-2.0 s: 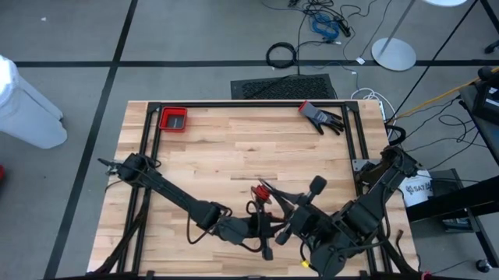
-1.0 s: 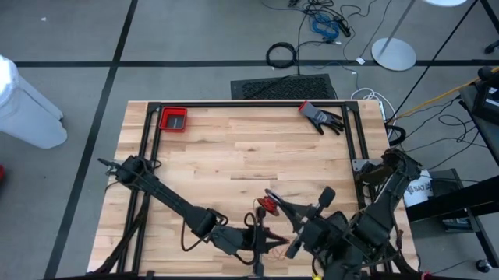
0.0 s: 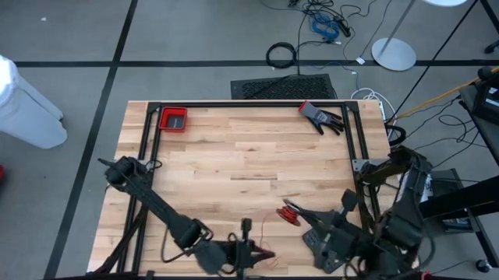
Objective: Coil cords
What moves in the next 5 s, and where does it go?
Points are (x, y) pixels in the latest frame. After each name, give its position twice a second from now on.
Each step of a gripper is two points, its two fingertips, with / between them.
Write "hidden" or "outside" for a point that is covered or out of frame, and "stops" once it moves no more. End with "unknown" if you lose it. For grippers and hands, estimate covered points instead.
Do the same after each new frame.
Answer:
thin red wire: (270, 245) (269, 243) (268, 234) (274, 235) stops
robot's left gripper: (276, 254)/(276, 254) (257, 252)/(257, 255) (244, 223)/(248, 234) (259, 245)/(261, 257) (276, 256)/(275, 258) (287, 235)/(285, 235) (288, 242)/(283, 237) (290, 234)/(283, 228) (287, 238)/(280, 232) (286, 241)/(279, 235) (288, 232)/(281, 226)

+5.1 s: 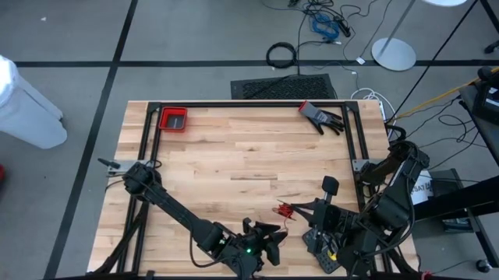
spool of red wire: (285, 210) (284, 208) (284, 208) (284, 208) (284, 209) (289, 216) (299, 231) (296, 224) (295, 220) (301, 227) (308, 229)
thin red wire: (275, 232) (277, 230) (277, 230) (279, 231) (280, 231) (279, 234) (278, 242) (271, 245) (272, 250) (275, 244) (279, 239)
robot's left gripper: (288, 233)/(281, 226) (290, 227)/(283, 221) (288, 226)/(284, 222) (286, 221)/(285, 221) (285, 226)/(285, 226) (279, 221)/(279, 221) (271, 219)/(271, 219) (276, 228)/(276, 228) (277, 229)/(277, 229) (271, 218)/(271, 218) (281, 212)/(281, 212)
robot's right gripper: (291, 206)/(291, 206) (290, 204)/(290, 204) (290, 204)/(290, 204) (290, 204)/(290, 204) (290, 204)/(290, 204) (292, 209)/(292, 209) (304, 225)/(304, 225) (302, 220)/(302, 220) (300, 216)/(300, 216) (307, 226)/(307, 226) (316, 225)/(316, 225)

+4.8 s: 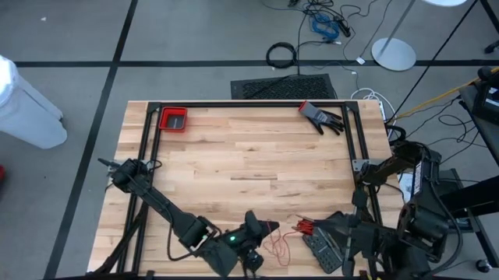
spool of red wire: (306, 226) (313, 233) (318, 227) (310, 213) (297, 199) (286, 188) (280, 188) (276, 189) (271, 193) (278, 200) (291, 208)
thin red wire: (279, 245) (278, 229) (283, 228) (288, 215) (288, 217) (286, 219) (283, 224) (282, 228) (277, 236) (275, 241) (281, 253)
robot's left gripper: (279, 224)/(279, 224) (275, 198)/(275, 198) (278, 202)/(278, 203) (286, 204)/(286, 204) (292, 200)/(292, 200) (295, 213)/(295, 213) (294, 230)/(294, 230) (295, 233)/(295, 233) (290, 247)/(290, 247) (286, 246)/(285, 247) (280, 244)/(276, 256)
robot's right gripper: (314, 222)/(314, 222) (323, 229)/(323, 229) (329, 225)/(329, 225) (322, 211)/(322, 211) (309, 201)/(309, 201) (293, 186)/(293, 186) (290, 186)/(290, 186) (285, 189)/(285, 189) (277, 190)/(277, 190) (285, 196)/(285, 196) (301, 205)/(301, 205)

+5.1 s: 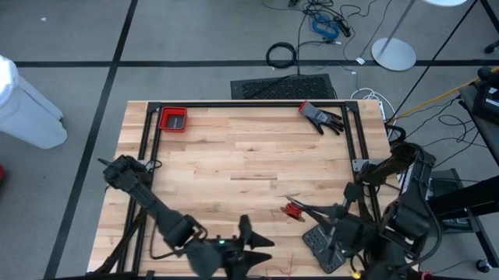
spool of red wire: (294, 210) (296, 209) (298, 207) (299, 207) (299, 207) (299, 207) (299, 207) (299, 207) (288, 195) (279, 188) (271, 184)
thin red wire: (282, 256) (282, 252) (282, 249) stops
robot's left gripper: (276, 244)/(272, 255) (276, 214)/(278, 230) (278, 197)/(282, 212) (282, 207)/(283, 216) (288, 208)/(289, 217) (287, 209)/(287, 217) (286, 213)/(286, 213) (284, 199)/(284, 199) (290, 196)/(290, 196) (293, 198)/(293, 198) (295, 207)/(295, 207)
robot's right gripper: (303, 207)/(303, 207) (310, 204)/(310, 204) (310, 204)/(310, 204) (310, 204)/(310, 204) (310, 205)/(310, 205) (310, 205)/(310, 205) (310, 205)/(310, 205) (310, 205)/(310, 205) (299, 195)/(299, 195) (290, 186)/(290, 186) (281, 183)/(281, 183)

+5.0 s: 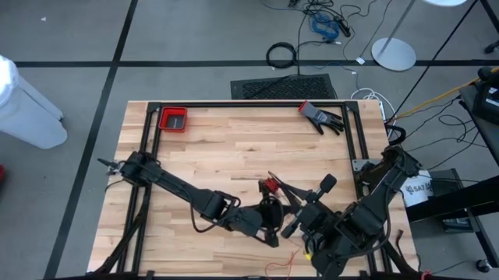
spool of red wire: (271, 184) (273, 187) (271, 191) (277, 196) (277, 198) (276, 203) (276, 205) (276, 205) (275, 208) (273, 213) (274, 219)
robot's left gripper: (295, 207)/(295, 207) (291, 215)/(291, 216) (287, 206)/(287, 208) (284, 215)/(283, 227) (265, 225)/(263, 238) (255, 217)/(254, 229) (261, 215)/(262, 229) (264, 209)/(266, 220) (257, 202)/(257, 202) (260, 208)/(260, 208) (257, 211)/(258, 222)
robot's right gripper: (281, 183)/(281, 183) (280, 184)/(280, 184) (283, 191)/(283, 191) (289, 193)/(289, 193) (288, 196)/(288, 196) (287, 200)/(287, 200) (287, 201)/(287, 201) (287, 201)/(287, 201) (286, 204)/(286, 204) (284, 209)/(284, 209) (285, 215)/(285, 215)

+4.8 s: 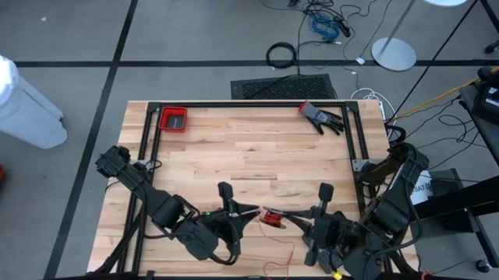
spool of red wire: (273, 218) (274, 222) (275, 223) (275, 224) (276, 225) (277, 227) (278, 227) (278, 220) (277, 215) (276, 218) (275, 220)
robot's left gripper: (259, 206)/(260, 211) (247, 225)/(246, 239) (255, 218)/(257, 233) (265, 217)/(267, 232) (269, 220)/(269, 236) (272, 227)/(272, 230) (272, 228)/(272, 229) (272, 225)/(272, 225) (271, 217)/(271, 217) (270, 222)/(270, 222) (270, 222)/(270, 222)
robot's right gripper: (283, 213)/(283, 213) (285, 216)/(285, 216) (285, 217)/(285, 217) (285, 218)/(285, 218) (284, 218)/(284, 218) (285, 219)/(285, 219) (286, 222)/(286, 221) (296, 232)/(297, 223) (292, 229)/(294, 214) (285, 226)/(286, 212) (279, 219)/(280, 215)

